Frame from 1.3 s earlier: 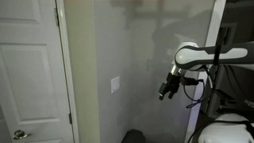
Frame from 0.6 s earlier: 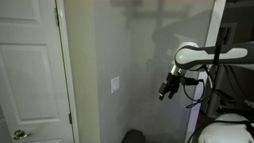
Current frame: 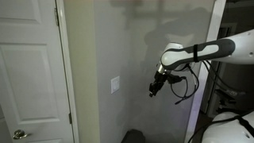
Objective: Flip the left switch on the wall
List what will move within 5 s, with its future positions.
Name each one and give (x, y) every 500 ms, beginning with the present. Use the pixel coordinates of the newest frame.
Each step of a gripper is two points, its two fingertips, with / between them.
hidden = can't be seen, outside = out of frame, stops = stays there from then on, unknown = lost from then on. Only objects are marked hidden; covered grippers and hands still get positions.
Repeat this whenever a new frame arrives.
gripper: (155, 95)/(151, 97) (138, 91)/(138, 91) (129, 89)/(129, 89) (123, 88)/(123, 88) (119, 88)/(119, 88) (117, 89)/(117, 89) (116, 89)/(115, 89) (117, 88)/(117, 88) (125, 89)/(125, 89) (127, 89)/(126, 90) (127, 89)/(125, 90)

